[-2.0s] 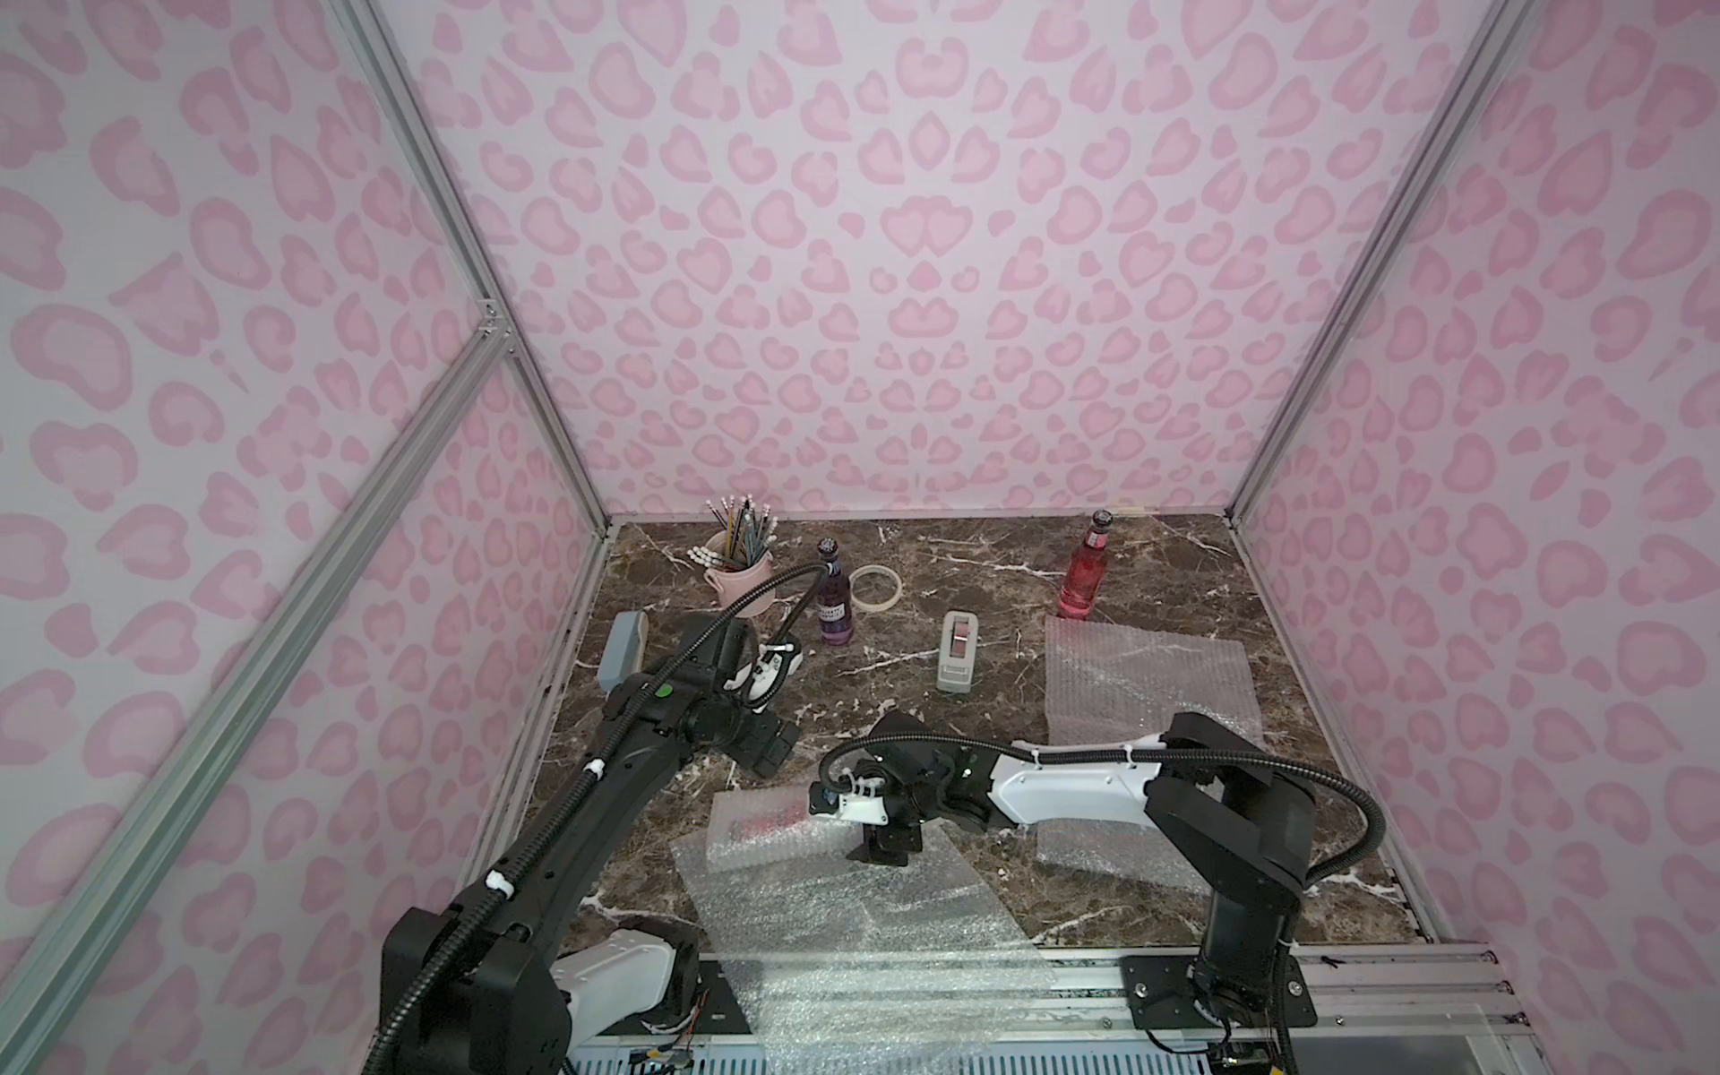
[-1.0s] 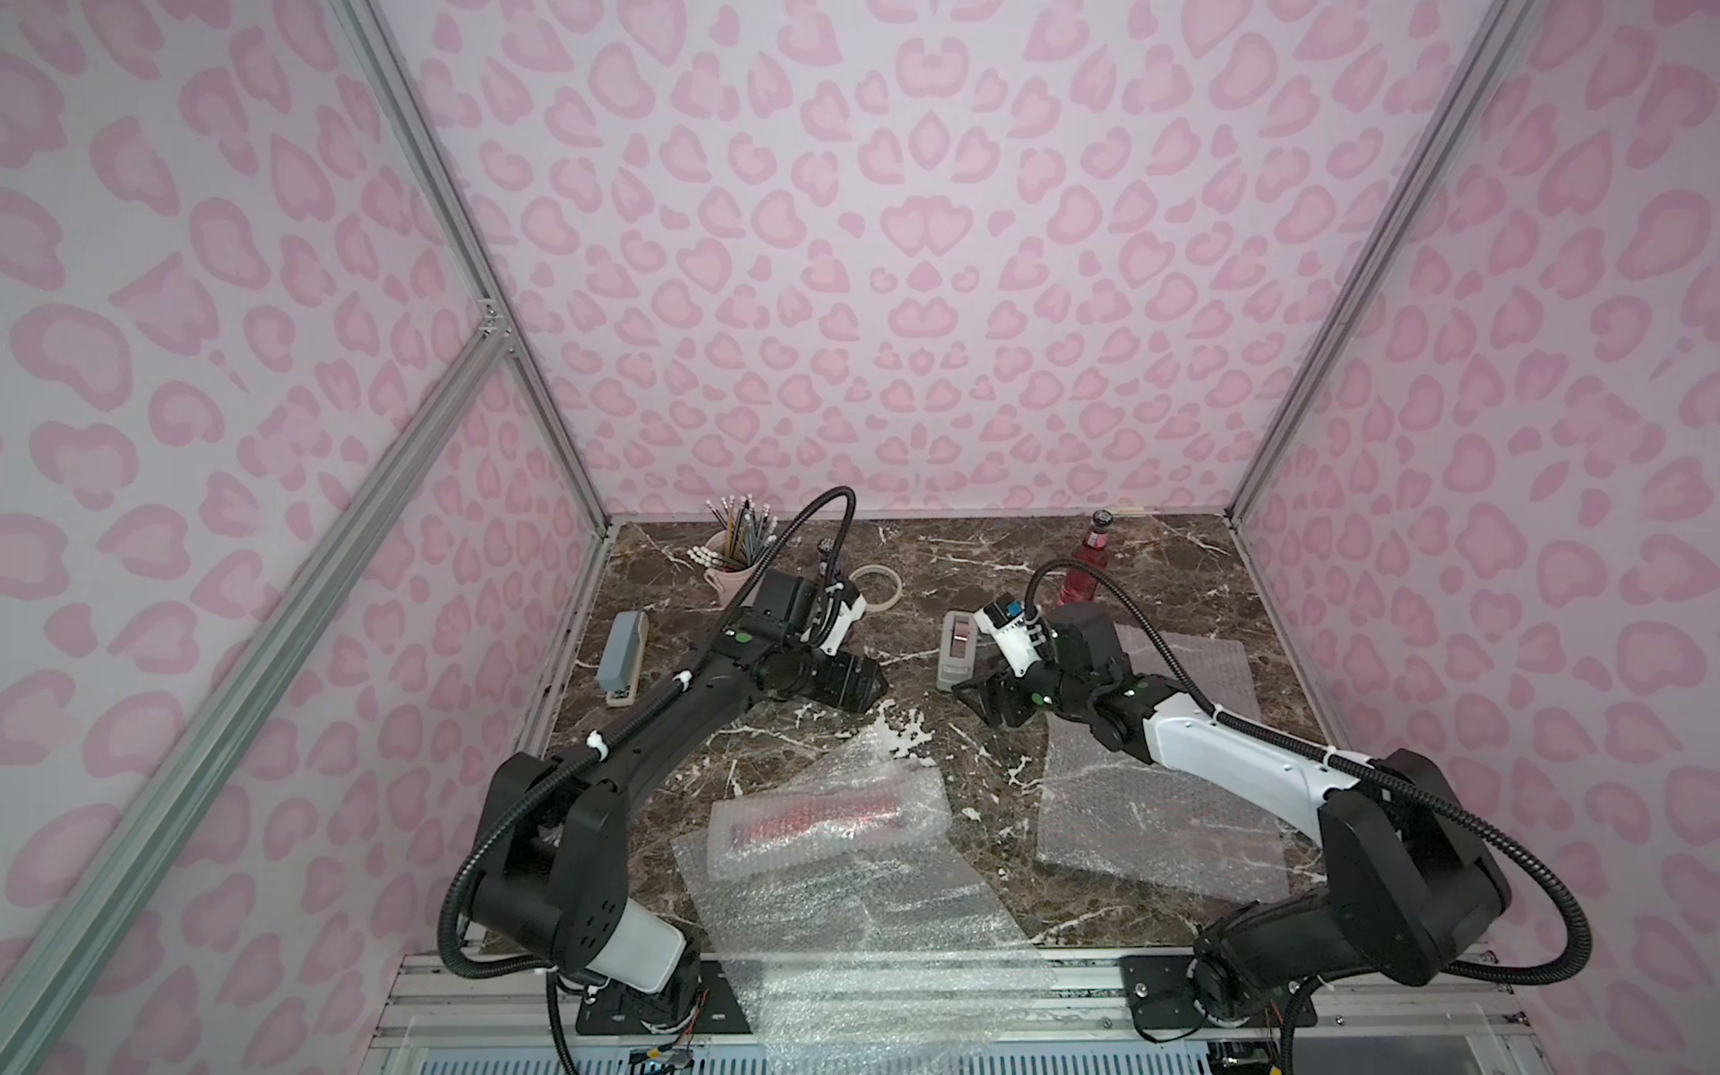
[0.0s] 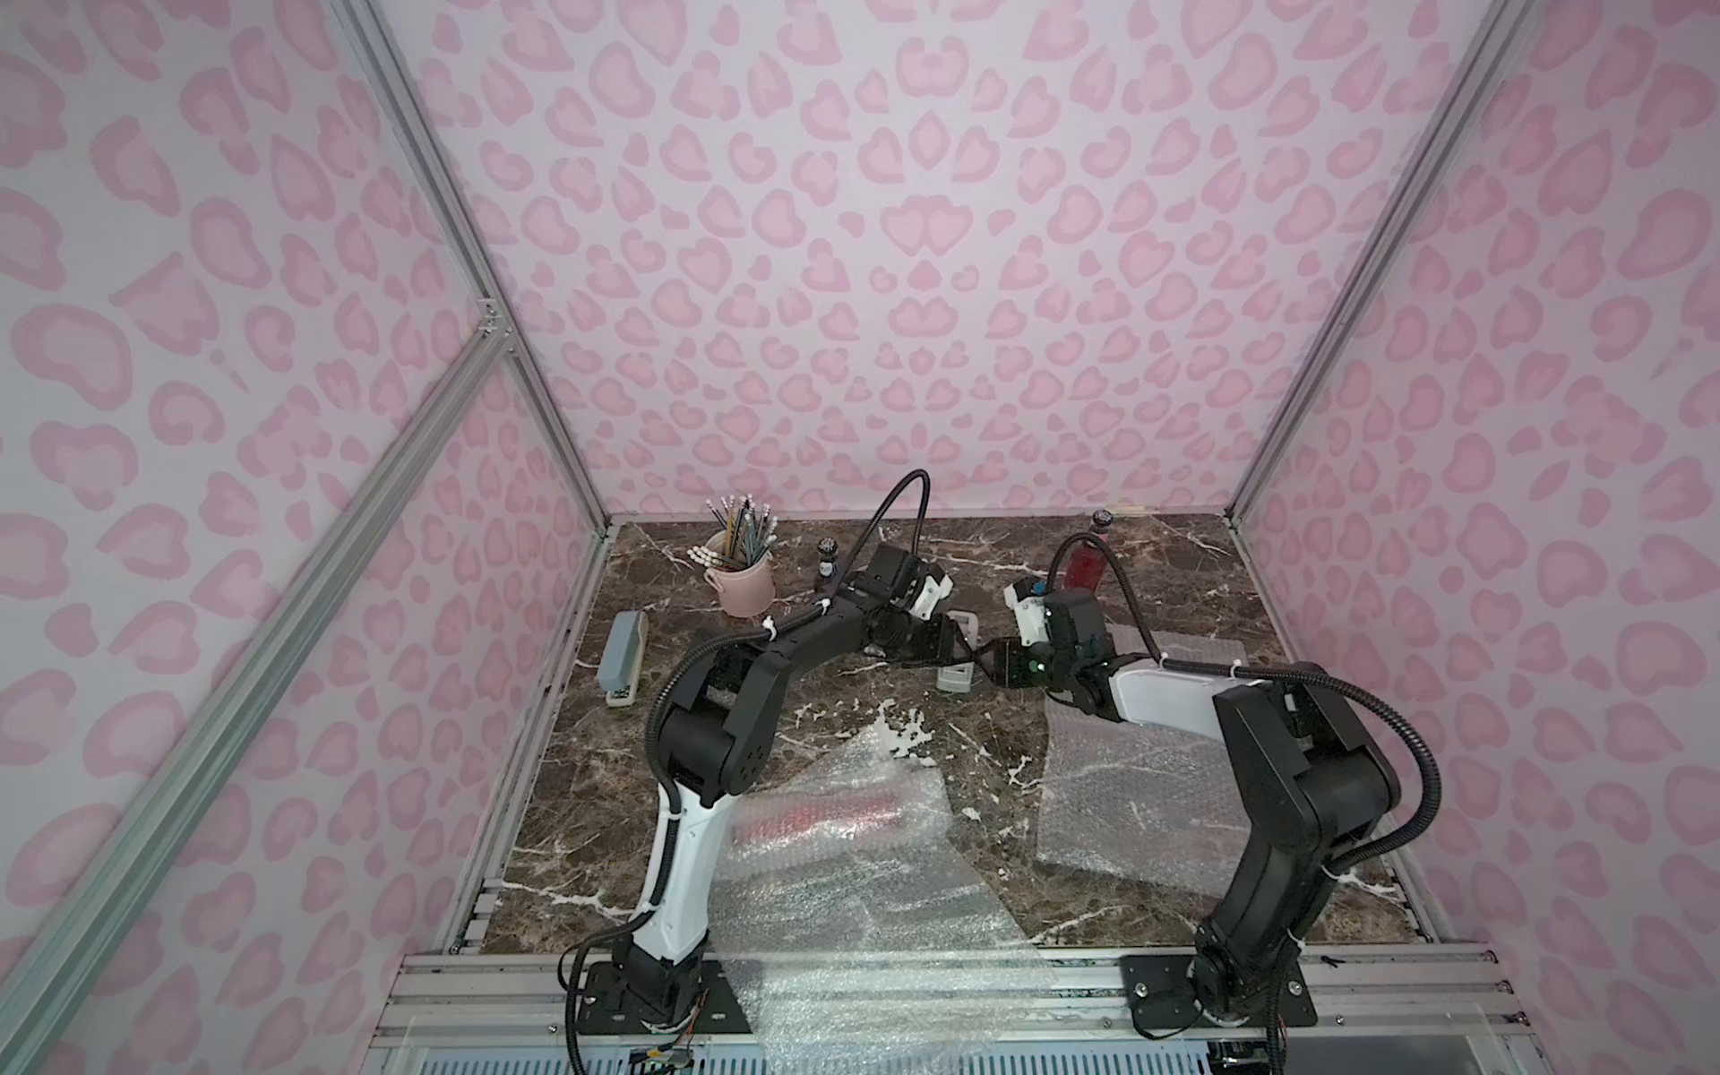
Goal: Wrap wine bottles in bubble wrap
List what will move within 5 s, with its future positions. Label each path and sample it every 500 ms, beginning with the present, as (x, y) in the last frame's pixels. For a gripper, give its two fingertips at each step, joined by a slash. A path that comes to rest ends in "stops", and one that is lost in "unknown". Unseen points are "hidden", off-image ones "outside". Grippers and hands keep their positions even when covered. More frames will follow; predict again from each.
robot's left gripper: (950, 660)/(974, 658) (958, 660)/(970, 658) (963, 660)/(967, 660) (963, 658)/(964, 658) (955, 684)/(955, 684) (946, 703)/(947, 703) (938, 722)/(939, 722) (903, 694)/(904, 694) (808, 699)/(809, 699) (779, 721)/(780, 720) (781, 727)/(783, 727)
robot's right gripper: (973, 656)/(996, 654) (969, 663)/(990, 662) (967, 663)/(986, 663) (964, 662)/(981, 661) (963, 661)/(979, 660) (963, 661)/(979, 660) (964, 659)/(980, 658) (963, 663)/(997, 650) (862, 769)/(877, 727) (836, 813)/(839, 776) (842, 831)/(839, 802)

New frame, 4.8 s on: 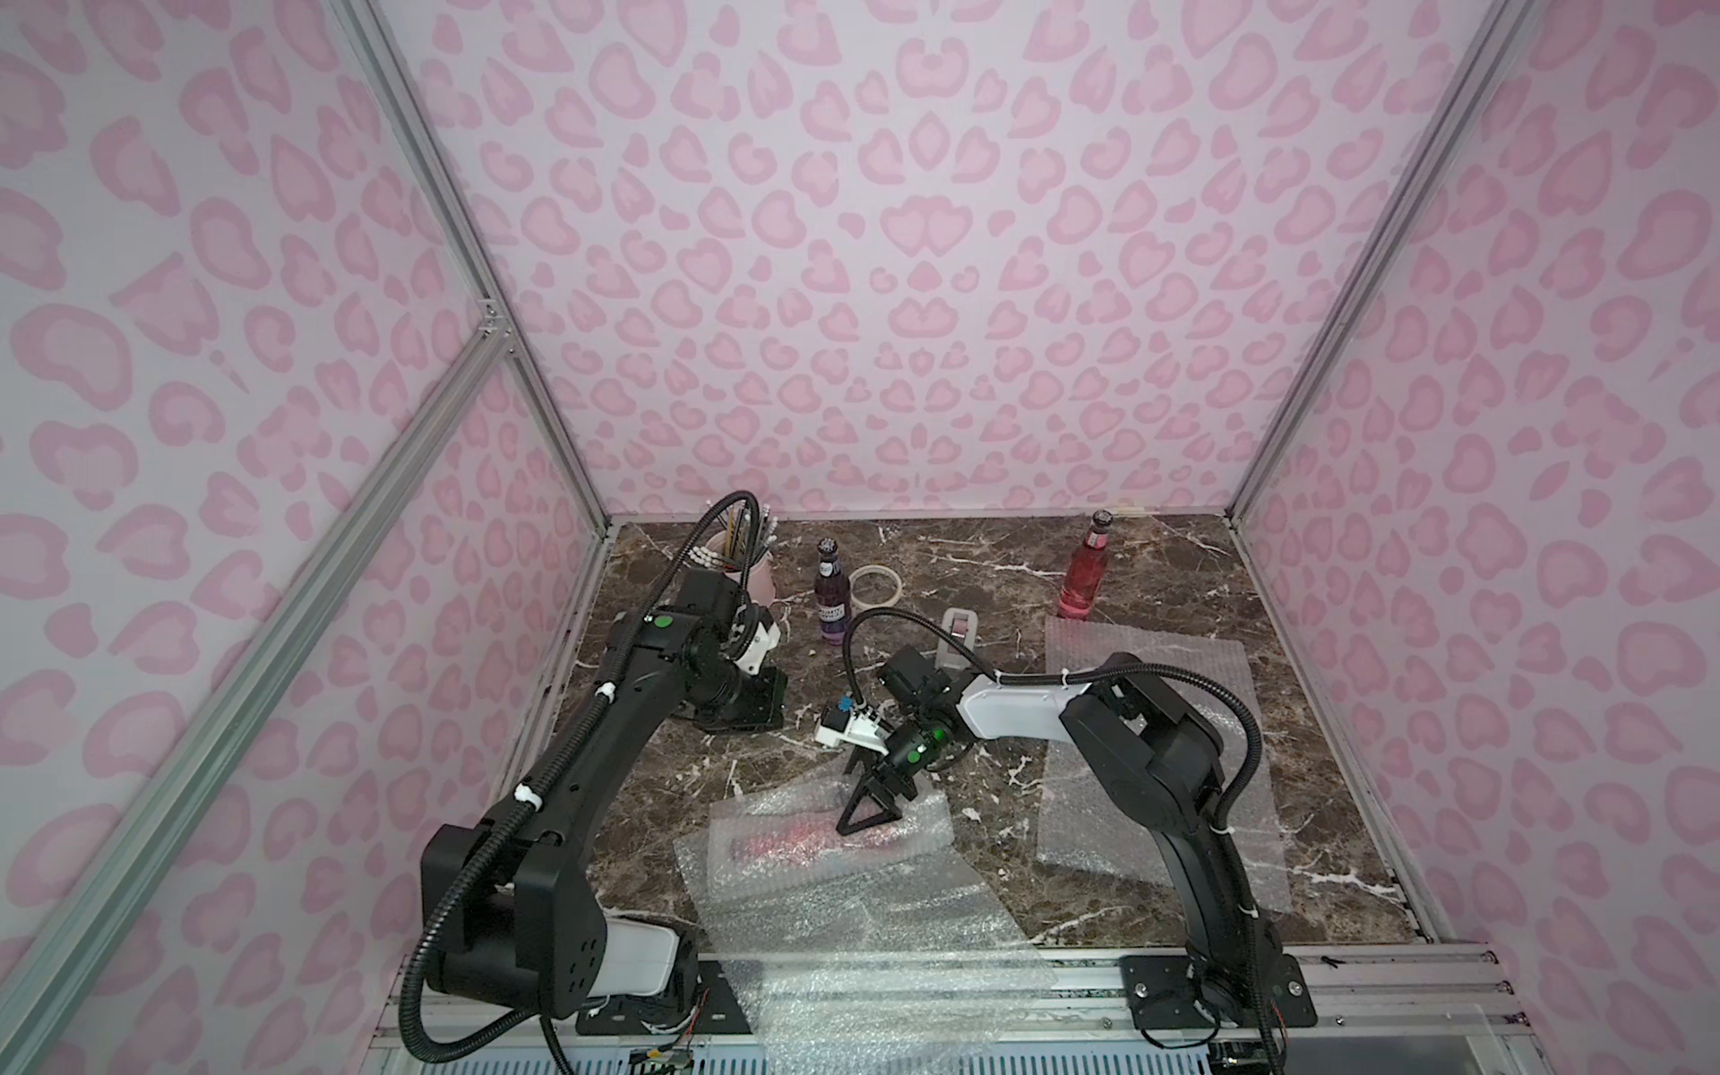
robot's left gripper: (780, 723)/(782, 723) (782, 729)/(783, 729) (784, 734)/(785, 734) (790, 743)/(791, 743) (794, 790)/(795, 790) (802, 820)/(803, 819) (803, 843)/(804, 842) (803, 856)/(805, 855) stops
robot's right gripper: (841, 831)/(838, 799) (840, 836)/(836, 808) (838, 841)/(835, 813) (835, 849)/(833, 826) (836, 855)/(834, 833) (838, 857)/(836, 835) (837, 857)/(836, 836) (838, 858)/(837, 836) (852, 876)/(849, 827) (816, 839)/(821, 802) (809, 837)/(815, 809)

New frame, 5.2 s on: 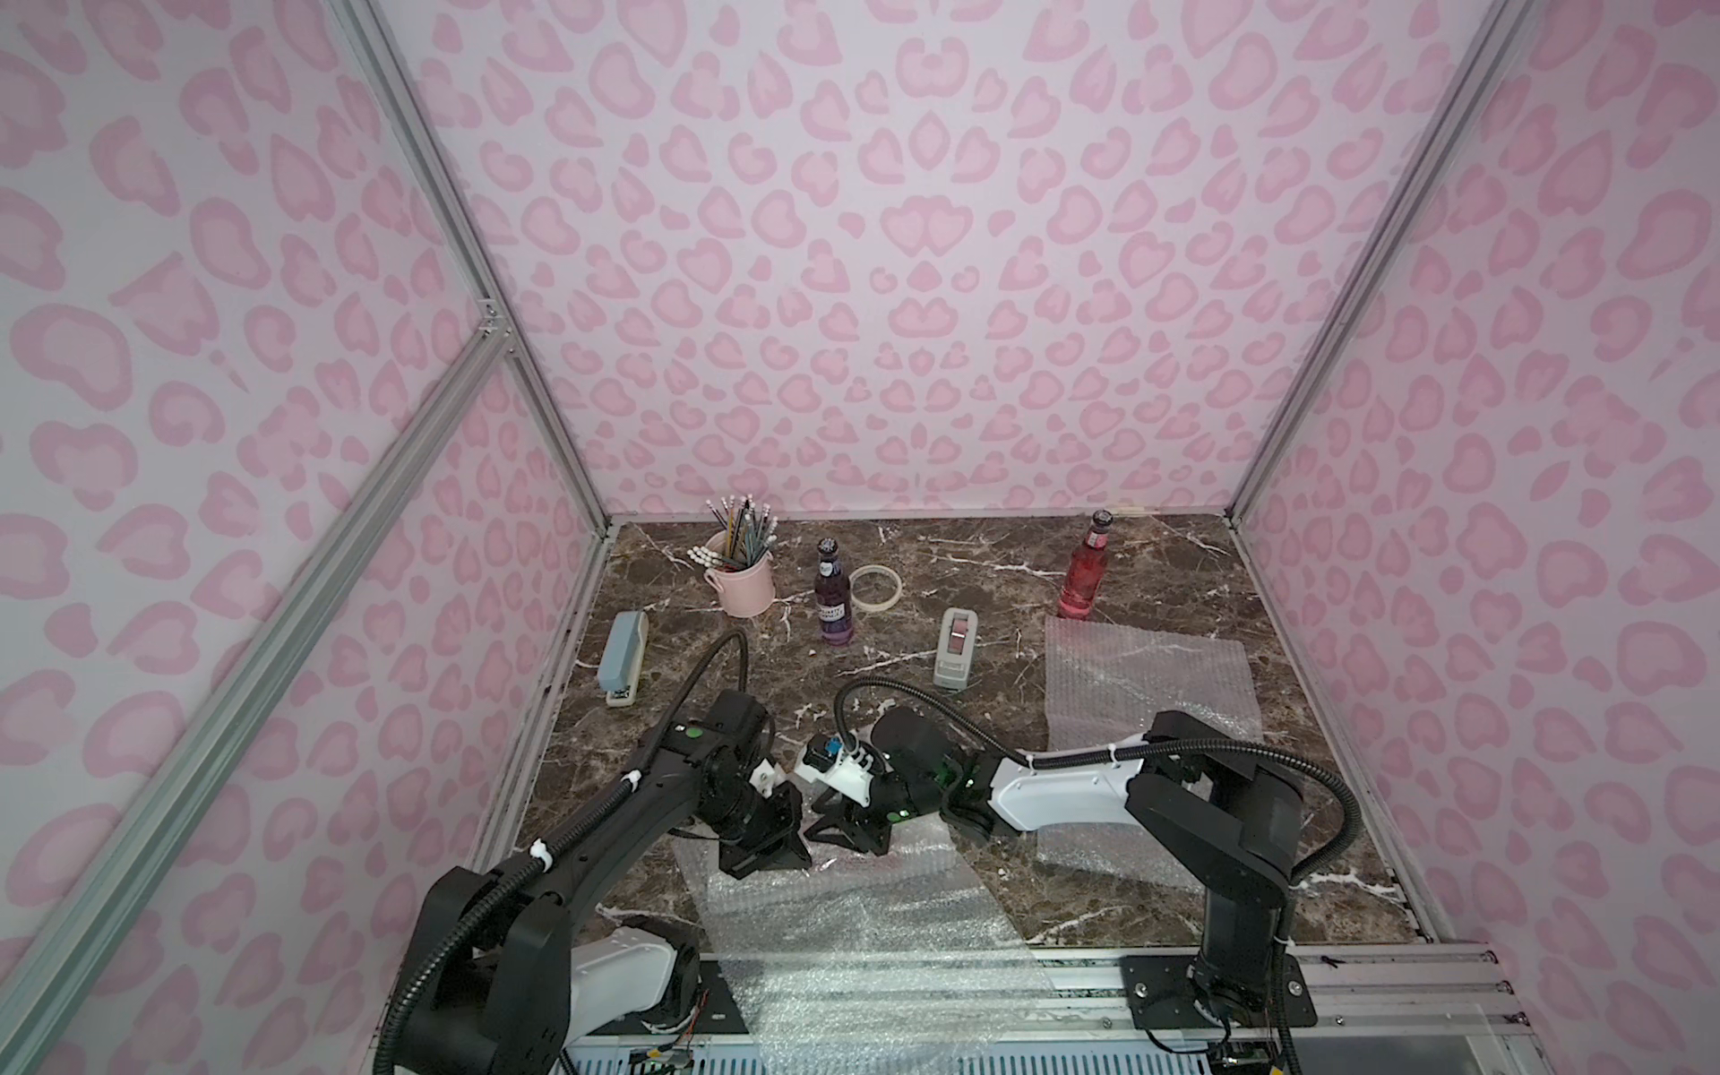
robot's left gripper: (808, 865)/(808, 864) (808, 868)/(808, 868) (807, 867)/(808, 866) (797, 870)/(804, 867) (766, 849)/(786, 840) (806, 856)/(808, 855) (799, 880)/(800, 879) (773, 843)/(798, 833) (741, 813)/(808, 785) (728, 765)/(798, 743) (735, 768)/(803, 747)
robot's right gripper: (808, 833)/(815, 808) (809, 824)/(821, 787) (803, 835)/(814, 808) (805, 830)/(813, 810) (800, 836)/(808, 815) (801, 836)/(808, 817) (811, 831)/(819, 812) (825, 834)/(838, 790) (851, 848)/(859, 779) (823, 890)/(819, 811) (818, 867)/(817, 821)

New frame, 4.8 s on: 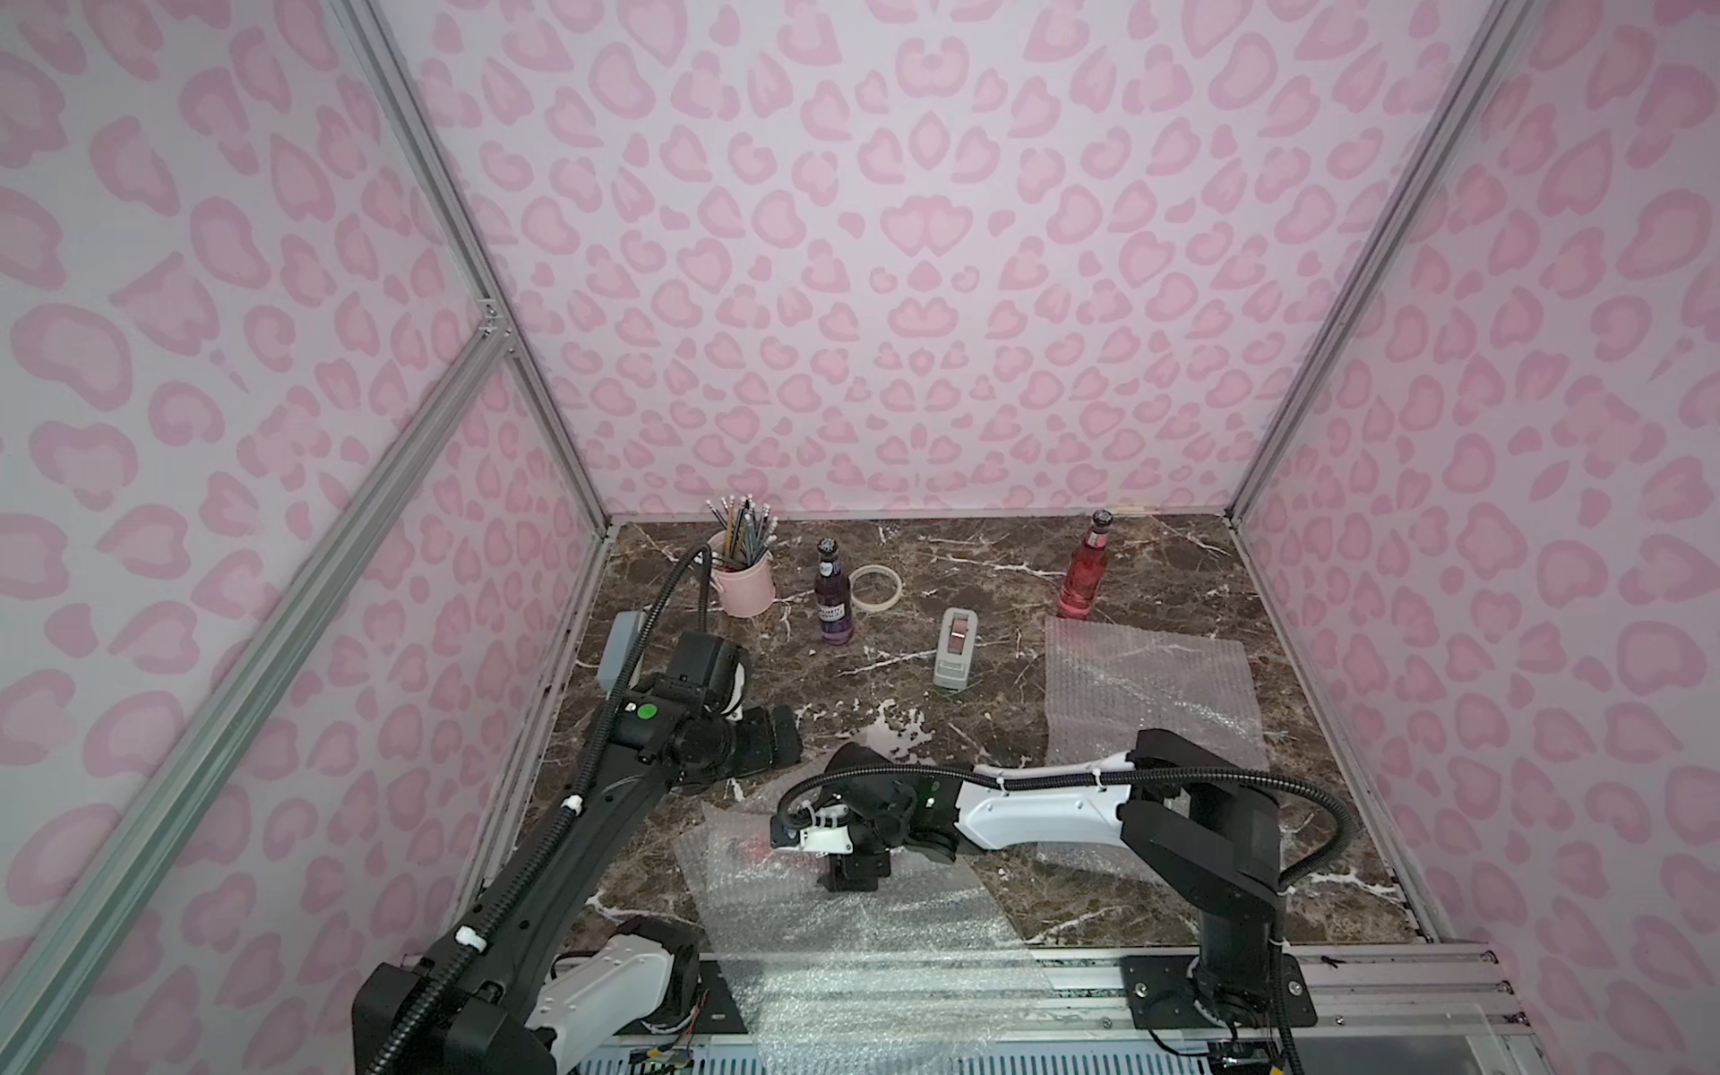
pink bottle in bubble wrap: (825, 844) (838, 822) (935, 758) (1043, 699) (1029, 685) stops
bubble wrap sheet: (857, 898) (857, 898) (857, 898) (857, 898) (857, 898) (857, 892) (867, 844) (858, 819) (837, 808) stops
robot's left gripper: (731, 767)/(800, 746) (736, 758)/(804, 738) (733, 728)/(801, 709) (800, 773)/(867, 761) (780, 807)/(849, 792) (786, 800)/(850, 790) (831, 769)/(844, 769) (853, 725)/(864, 731) (856, 686)/(871, 696) (834, 677)/(880, 696) (808, 603)/(857, 618)
robot's right gripper: (819, 880)/(816, 815) (830, 850)/(831, 806) (920, 785)/(935, 749) (1017, 691)/(1050, 687) (1000, 669)/(1032, 676) (990, 651)/(1043, 660) (1011, 632)/(1068, 638) (1028, 631)/(1088, 635) (1032, 634)/(1093, 636) (1024, 639)/(1089, 633) (1016, 641)/(1078, 625)

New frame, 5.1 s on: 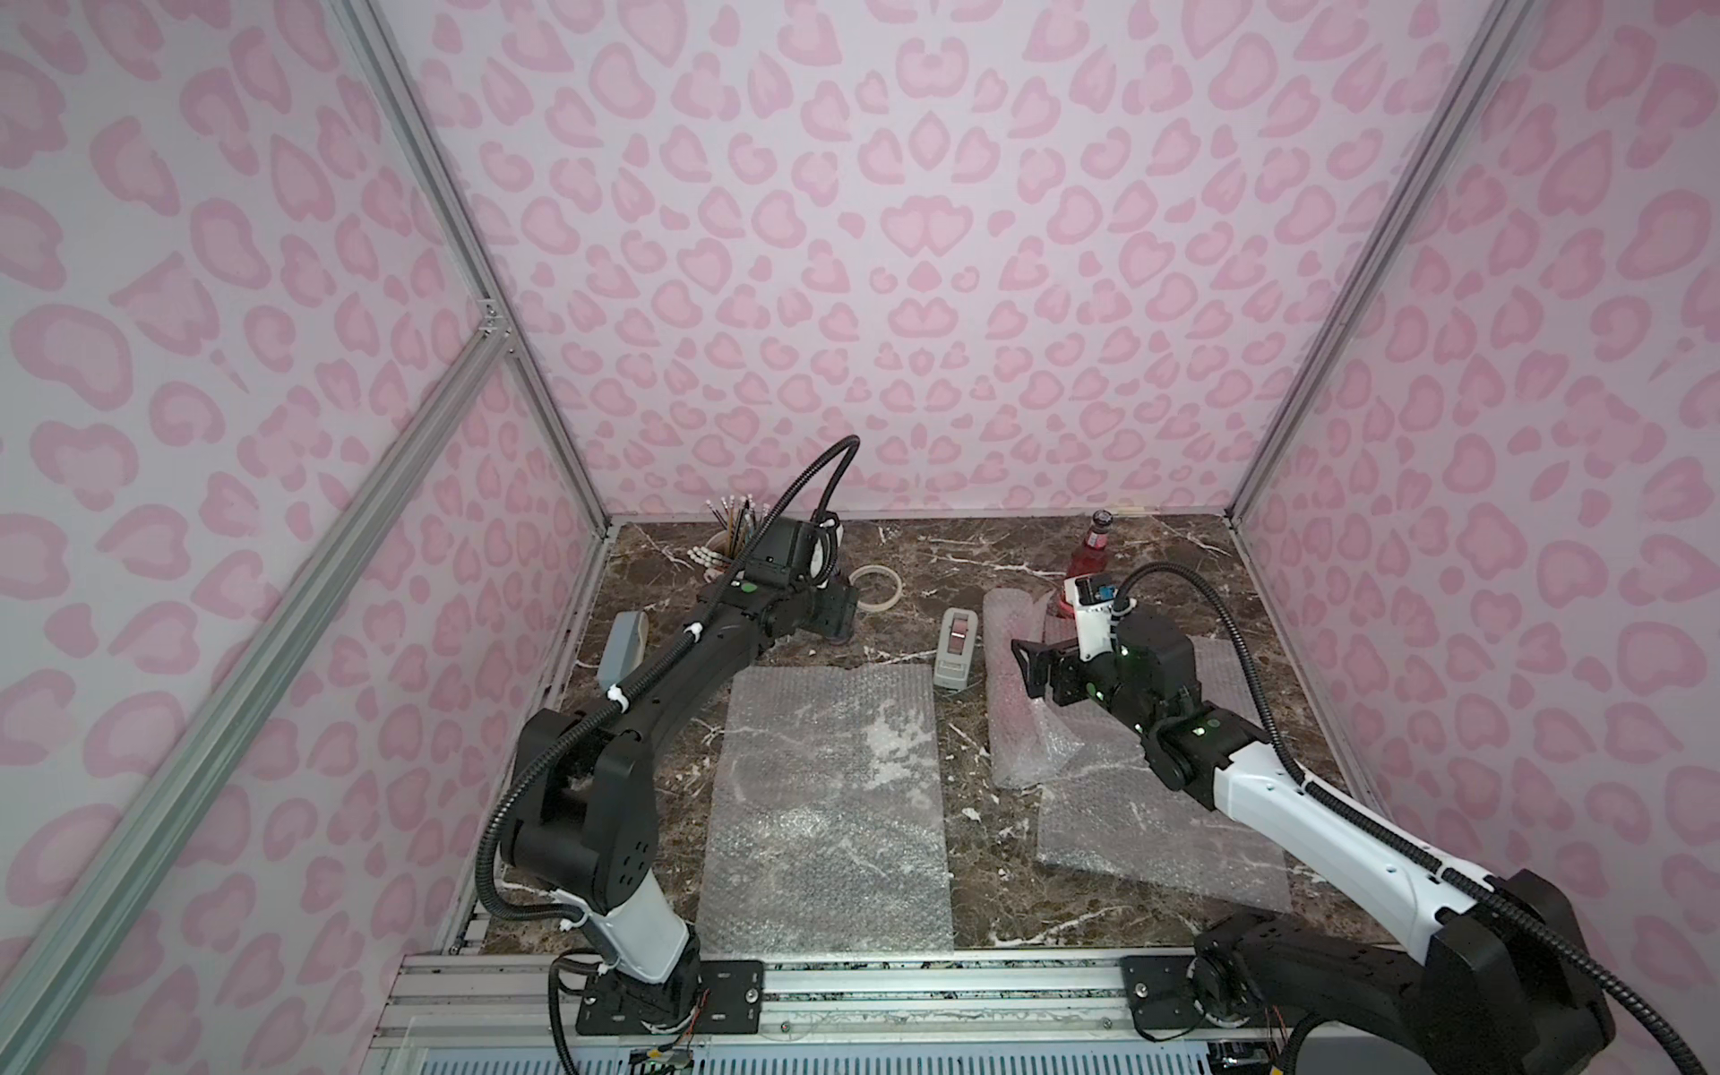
purple bottle: hidden (833, 597) (832, 597) (825, 599) hidden hidden (758, 804) (784, 817) (813, 827) (829, 835) (836, 838)
robot's left gripper: (805, 592)/(854, 606) (818, 570)/(855, 579) (831, 558)/(847, 562) (820, 550)/(840, 556) (791, 652)/(810, 668) (759, 741)/(775, 762) (765, 768)/(778, 790) (837, 773)/(846, 797) (883, 792)/(890, 816) (887, 808)/(899, 840) (846, 755)/(879, 796)
robot's right gripper: (1015, 642)/(1076, 626) (1012, 641)/(1072, 624) (1011, 641)/(1072, 622) (1007, 643)/(1066, 624) (1004, 641)/(1062, 619) (994, 645)/(1050, 621) (993, 649)/(1048, 624) (997, 654)/(1054, 630) (1003, 658)/(1062, 634) (1013, 653)/(1072, 629) (998, 681)/(1044, 642)

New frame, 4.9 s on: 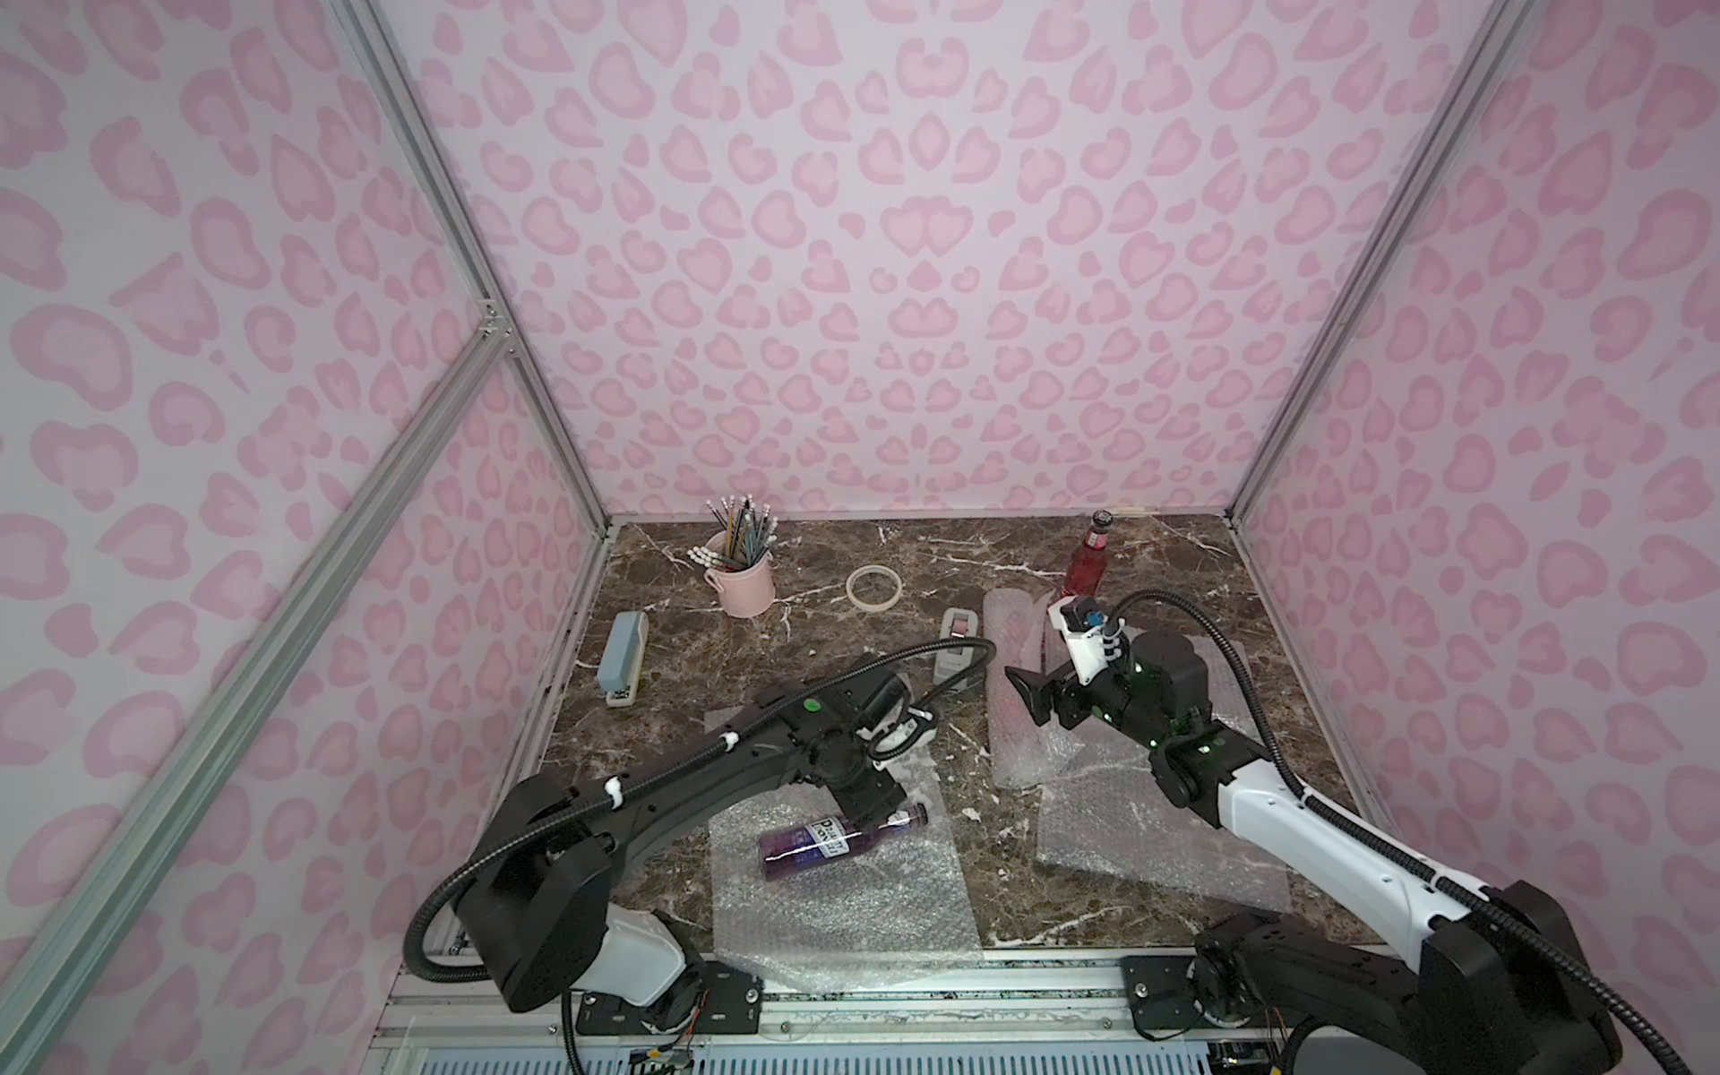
bubble wrap sheet: (836, 833) (836, 833) (836, 833) (828, 817) (820, 801) (812, 785) stops
robot's left gripper: (863, 771)/(891, 814) (781, 717)/(835, 741) (797, 718)/(852, 733) (801, 720)/(855, 735) (800, 710)/(854, 726) (783, 704)/(841, 721) (761, 770)/(807, 773) (779, 819)/(818, 816) (806, 799)/(809, 799) (794, 795)/(799, 795) (785, 794)/(802, 795)
robot's right gripper: (1007, 668)/(1059, 634) (925, 805)/(936, 750) (916, 928)/(909, 882) (895, 916)/(892, 900) (886, 862)/(886, 860) (875, 815)/(875, 811) (878, 813)/(880, 796) (878, 811)/(881, 791) (880, 807)/(885, 784) (910, 758)/(923, 719) (903, 827)/(907, 759)

